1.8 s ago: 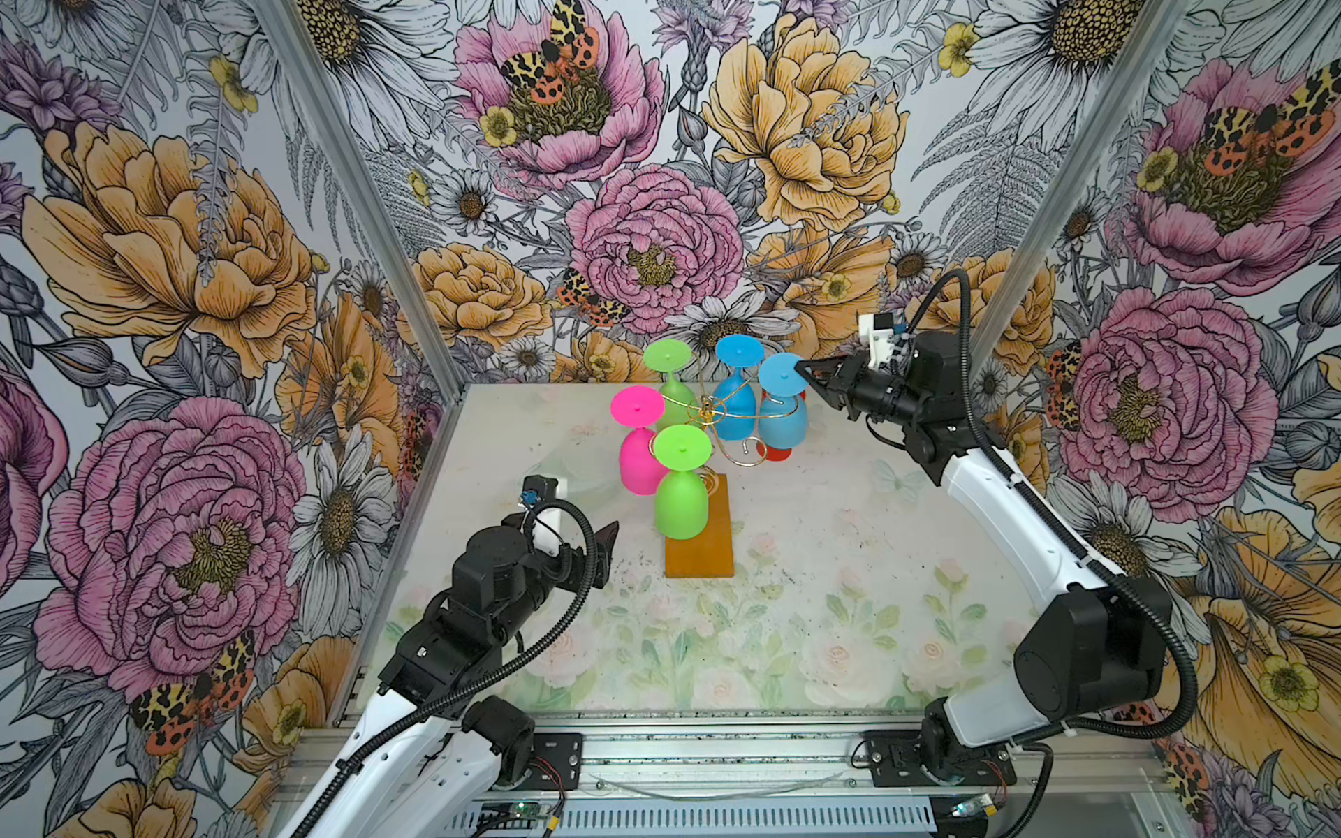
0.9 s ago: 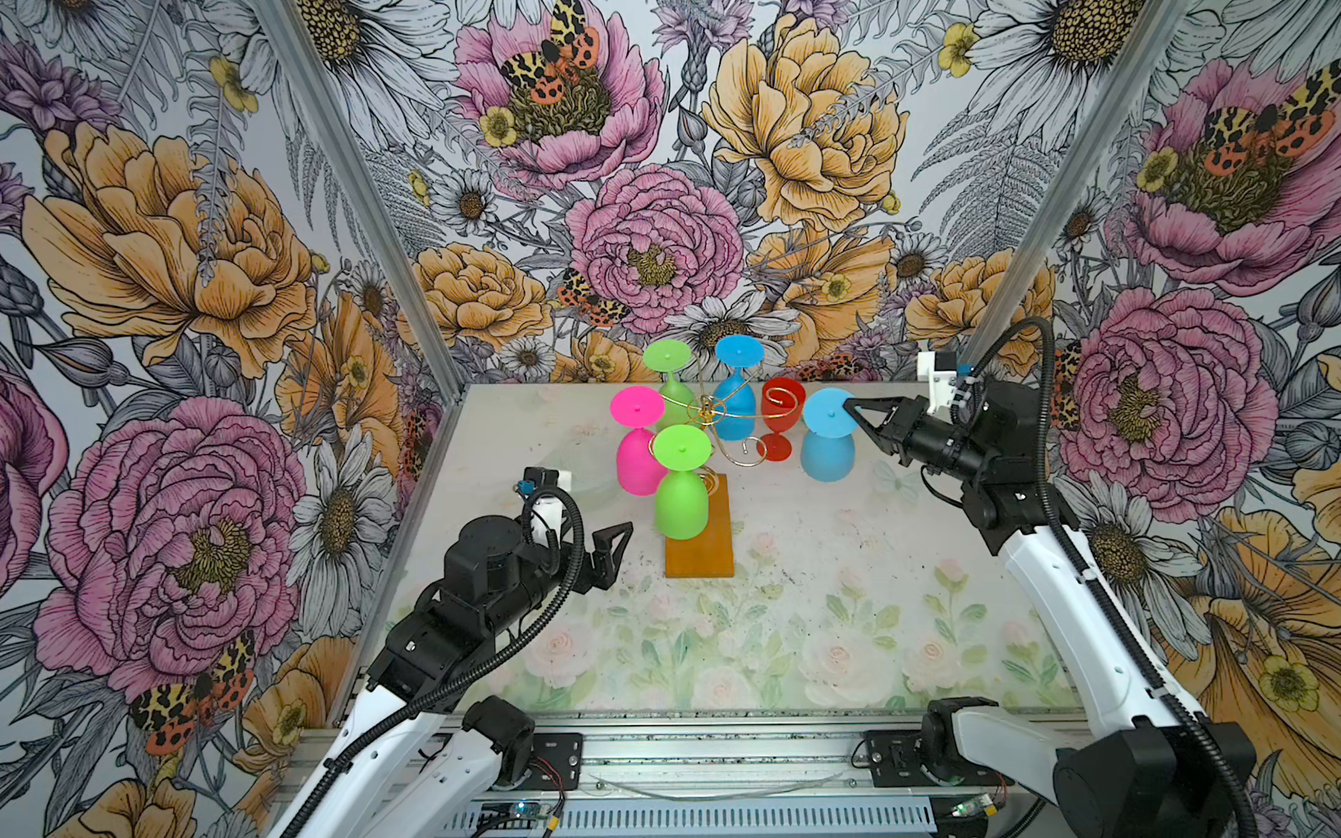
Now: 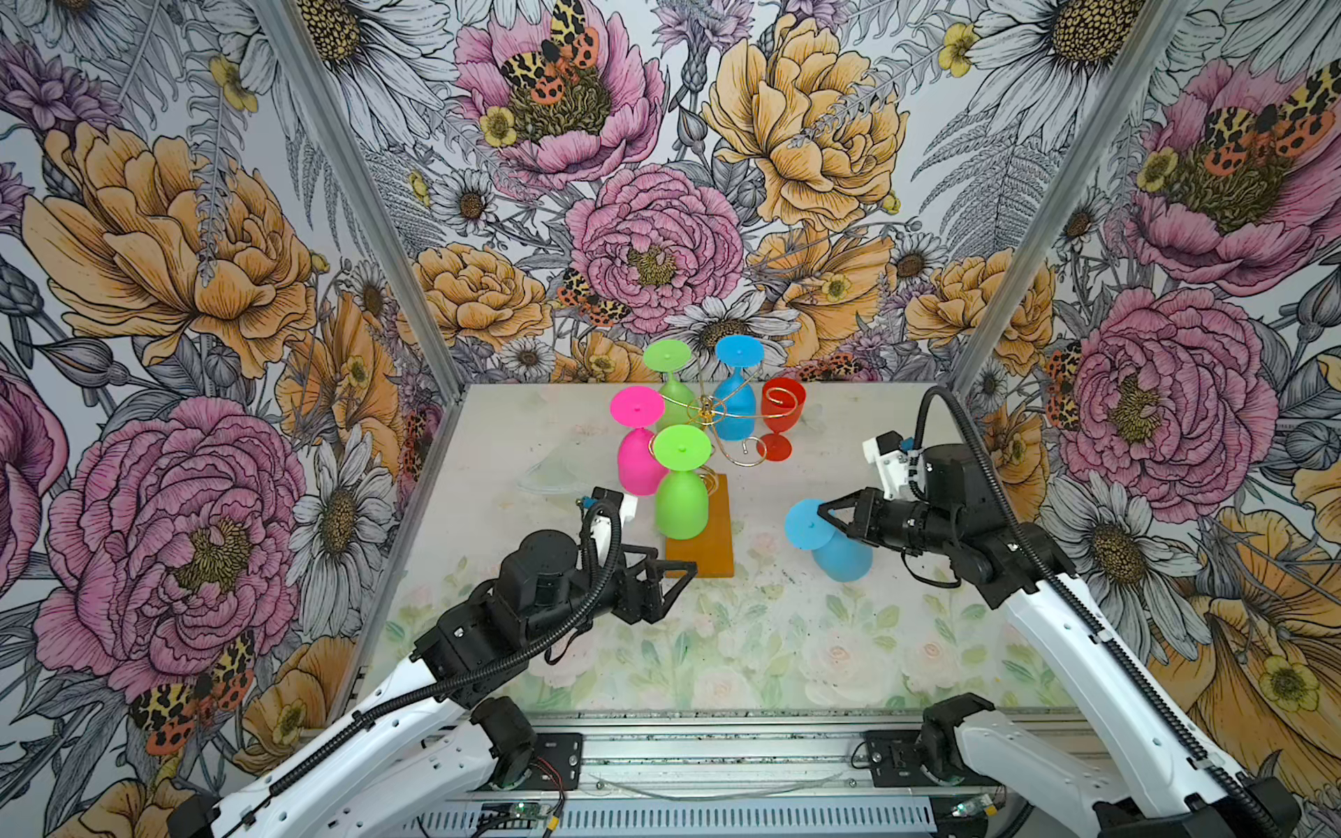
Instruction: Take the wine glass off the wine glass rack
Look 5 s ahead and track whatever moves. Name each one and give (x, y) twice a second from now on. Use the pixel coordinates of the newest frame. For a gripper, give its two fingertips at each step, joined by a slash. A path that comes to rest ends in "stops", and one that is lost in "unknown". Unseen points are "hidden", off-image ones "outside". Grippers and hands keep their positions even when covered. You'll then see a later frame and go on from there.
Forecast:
light blue wine glass: (832, 543) (810, 547) (790, 548) (775, 546) (763, 540) (766, 545) (775, 553) (772, 559) (768, 559) (769, 554) (766, 540)
robot's left gripper: (658, 553)/(695, 568) (697, 553)/(731, 563) (730, 563)/(754, 567) (750, 551)/(760, 553) (748, 547)/(750, 547) (757, 550)/(758, 551) (767, 578)/(768, 579) (769, 606)/(770, 608) (771, 648)/(771, 651) (745, 622)/(745, 624) (734, 596)/(733, 598)
robot's right gripper: (821, 510)/(822, 510) (800, 524)/(801, 524) (777, 524)/(778, 524) (768, 524)/(768, 524) (765, 519)/(765, 518) (768, 520)/(774, 519) (808, 493)/(820, 493) (821, 484)/(841, 492) (819, 478)/(841, 487) (813, 483)/(835, 489) (792, 497)/(814, 500)

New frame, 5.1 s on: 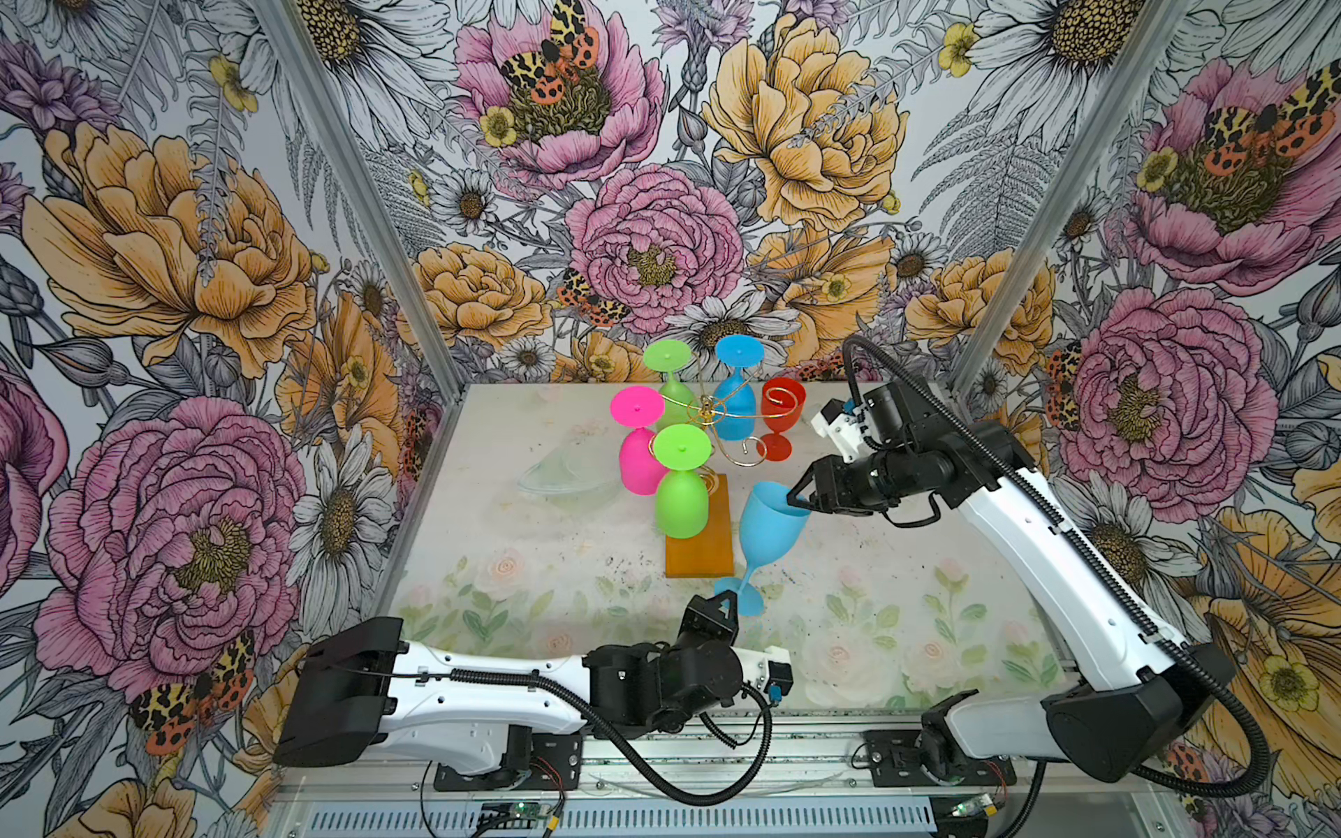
light blue wine glass: (765, 536) (765, 536) (766, 535) (767, 535) (777, 528) (811, 513) (836, 494) (837, 460) (834, 429) (830, 417) (824, 415)
robot's left gripper: (732, 594)/(732, 595) (729, 589)/(728, 591) (726, 586)/(726, 587) (730, 587)/(726, 596) (732, 589)/(728, 612) (688, 554)/(722, 604) (647, 545)/(699, 589) (592, 537)/(654, 565) (568, 534)/(632, 549) (552, 539)/(616, 547) (548, 542)/(612, 548)
robot's right gripper: (791, 499)/(812, 501) (792, 503)/(804, 504) (794, 507)/(796, 507) (798, 510)/(799, 510) (806, 504)/(807, 504) (846, 490)/(848, 490) (869, 471)/(870, 471) (872, 440)/(873, 440) (865, 412)/(866, 412) (861, 400)/(862, 400) (855, 398)/(856, 398)

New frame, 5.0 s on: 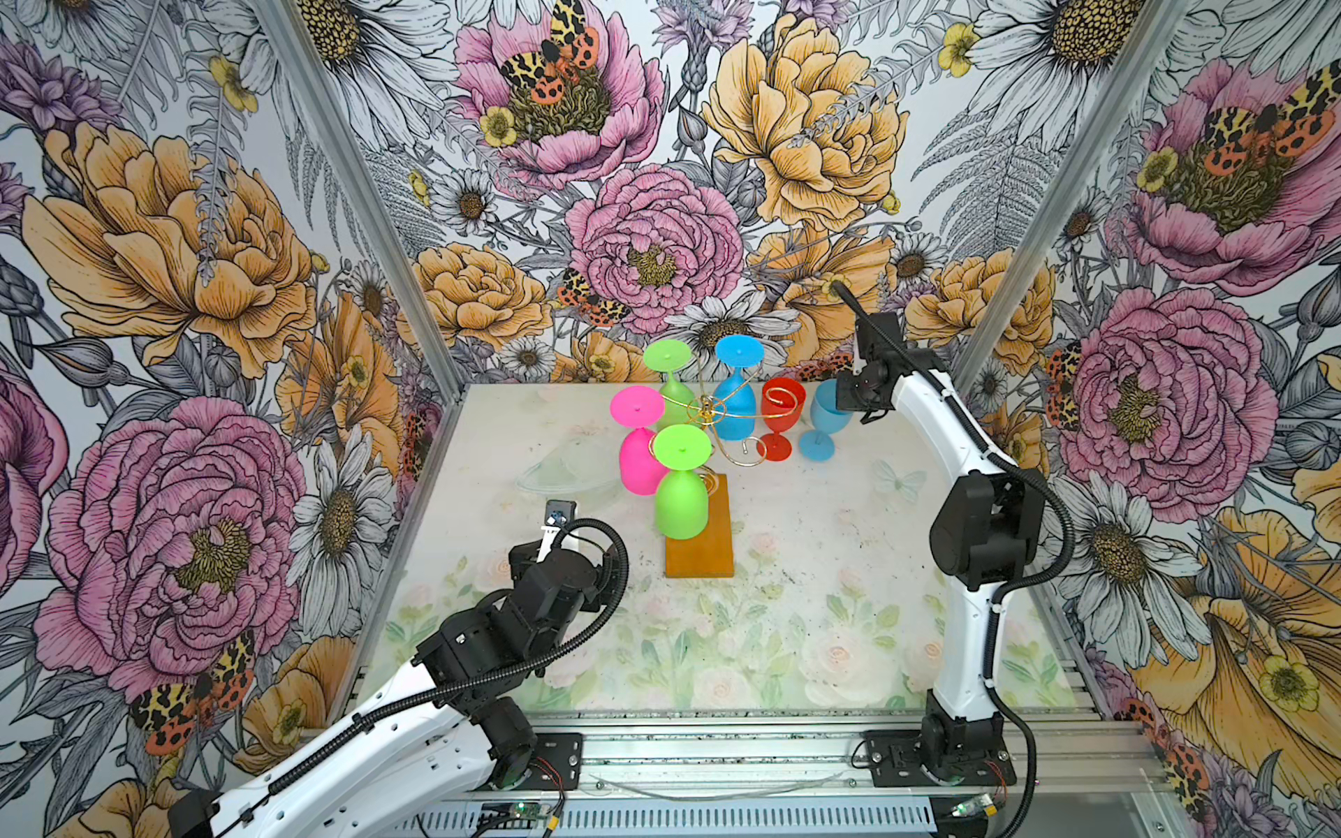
robot's left gripper: (548, 542)/(612, 548) (546, 544)/(610, 550) (548, 544)/(612, 551) (551, 546)/(614, 553) (551, 515)/(613, 515) (569, 478)/(618, 469) (601, 472)/(633, 459) (633, 467)/(655, 455) (655, 466)/(670, 454) (672, 474)/(687, 461) (683, 475)/(693, 464)
robot's right gripper: (855, 398)/(856, 398) (850, 399)/(854, 399) (845, 393)/(855, 394) (839, 392)/(867, 393) (845, 384)/(888, 387) (818, 448)/(858, 445) (812, 470)/(850, 467) (809, 476)/(847, 475) stops

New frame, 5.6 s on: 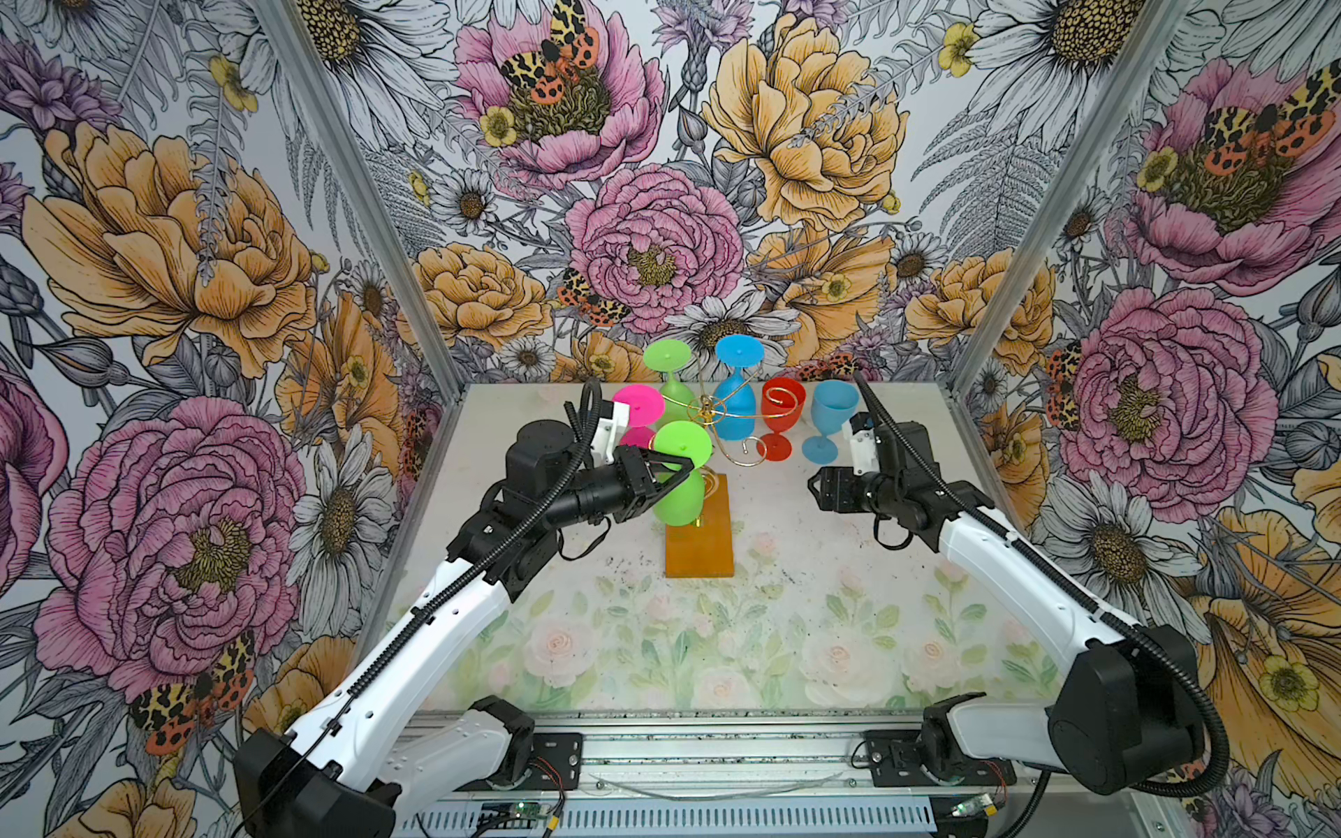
robot's left gripper: (687, 470)/(692, 464) (683, 468)/(686, 464) (681, 467)/(682, 465) (677, 465)/(677, 464) (668, 462)/(669, 460) (664, 458)/(664, 456) (666, 460)/(666, 458) (661, 465)/(661, 463) (649, 462)/(649, 460) (655, 457)/(655, 455) (669, 451)/(669, 449)

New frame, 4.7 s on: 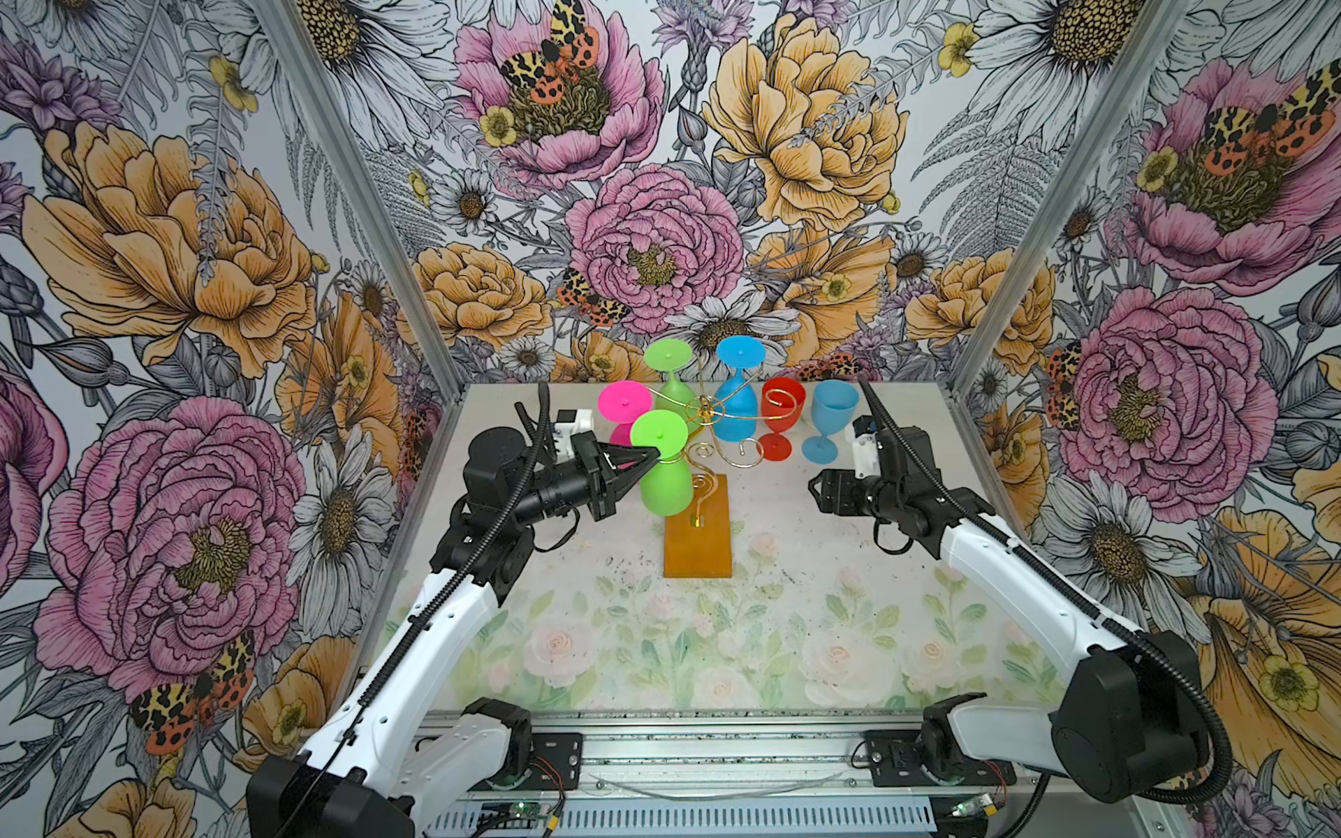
green wine glass: (664, 467) (678, 464) (689, 466) (694, 480) (697, 505) (715, 533) (738, 549) (759, 559) (772, 564) (770, 556) (764, 548)
robot's left gripper: (658, 455)/(658, 453) (675, 450)/(675, 449) (686, 455)/(687, 454) (687, 463)/(687, 462) (690, 510)/(690, 509) (718, 562)/(720, 562) (739, 616)/(741, 618) (745, 623)/(745, 626) (740, 623)/(740, 626) (728, 610)/(727, 612) (715, 597)/(715, 598)
robot's right gripper: (810, 485)/(848, 486) (810, 486)/(848, 487) (811, 487)/(849, 488) (811, 488)/(849, 489) (812, 488)/(849, 489) (815, 491)/(852, 494) (822, 499)/(861, 503) (825, 492)/(865, 495) (823, 470)/(855, 473) (803, 493)/(823, 495) (793, 507)/(809, 508)

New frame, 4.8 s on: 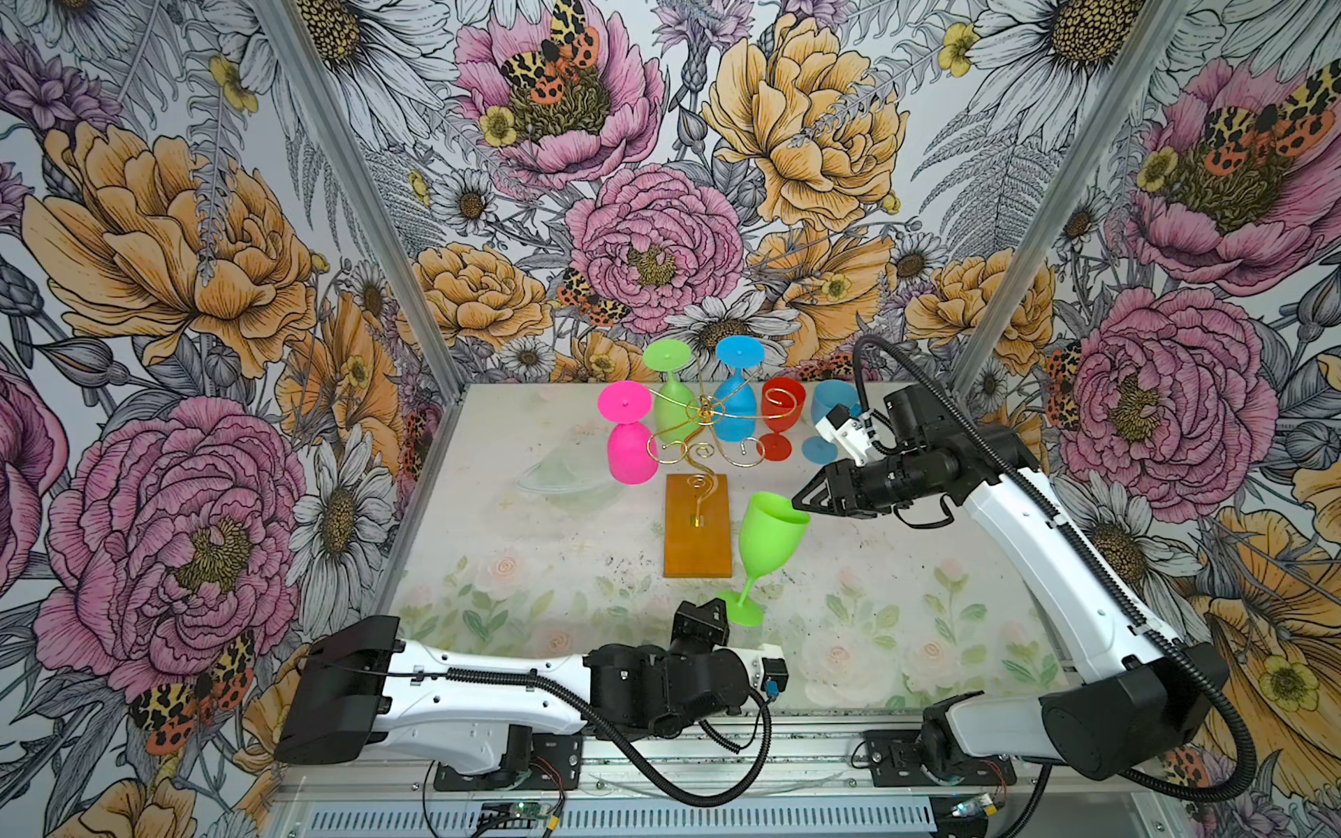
green wine glass: (765, 549) (762, 546) (760, 544) (758, 541) (768, 530) (791, 510) (803, 480) (797, 462) (793, 456) (787, 453) (782, 453)
robot's left gripper: (720, 601)/(720, 603) (712, 595)/(711, 597) (709, 591)/(708, 592) (708, 587)/(706, 592) (708, 582)/(704, 599) (691, 560)/(697, 594) (642, 518)/(681, 555) (610, 516)/(661, 544) (577, 510)/(632, 526) (544, 501)/(601, 505) (540, 501)/(597, 503)
robot's right gripper: (795, 504)/(812, 506) (789, 510)/(802, 511) (790, 509)/(793, 510) (792, 507)/(793, 507) (799, 502)/(800, 502) (826, 487)/(827, 487) (838, 457)/(839, 457) (833, 439)/(834, 439) (825, 434)/(826, 434) (819, 433)/(820, 433) (812, 431)/(813, 431)

